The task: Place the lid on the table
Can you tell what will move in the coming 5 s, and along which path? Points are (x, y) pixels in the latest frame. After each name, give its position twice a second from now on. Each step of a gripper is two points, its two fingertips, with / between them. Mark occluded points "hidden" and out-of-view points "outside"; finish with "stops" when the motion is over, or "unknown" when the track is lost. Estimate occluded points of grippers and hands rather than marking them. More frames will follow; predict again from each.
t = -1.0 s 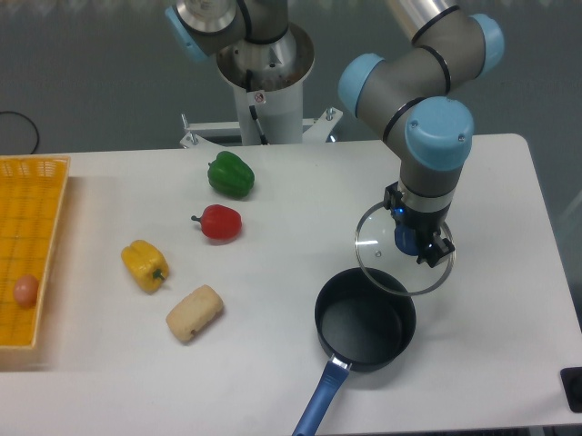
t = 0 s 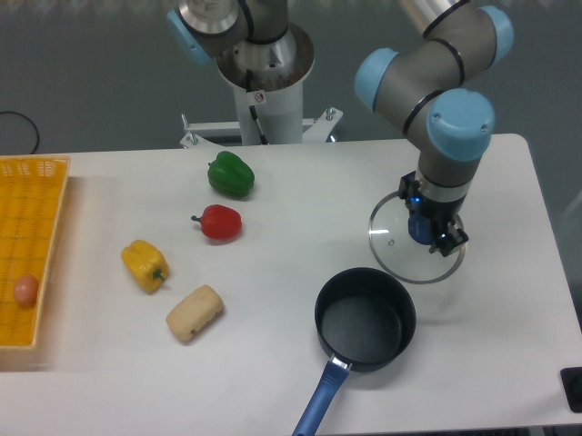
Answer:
glass lid with blue knob: (417, 238) (434, 234) (448, 235) (447, 241) (447, 247) (447, 249) (448, 251) (448, 253) (450, 254) (449, 255) (451, 260)
gripper: (435, 249)/(415, 223) (451, 246)/(433, 219) (464, 250)/(448, 223) (462, 255)/(448, 228) (462, 260)/(448, 234) (461, 263)/(447, 237) (460, 264)/(446, 238) stops

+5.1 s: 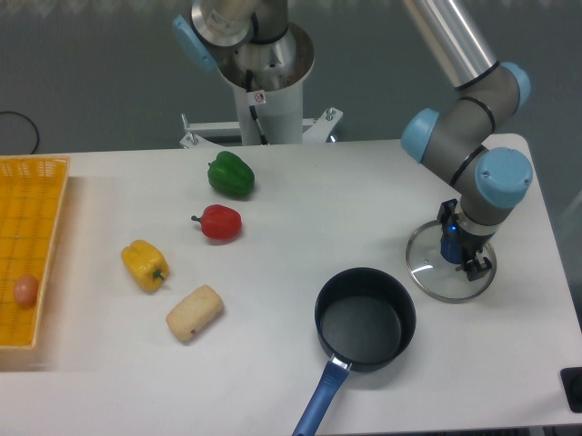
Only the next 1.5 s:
gripper: (460, 268)/(446, 241) (462, 270)/(445, 238) (472, 267)/(450, 228) (481, 247)/(455, 209)

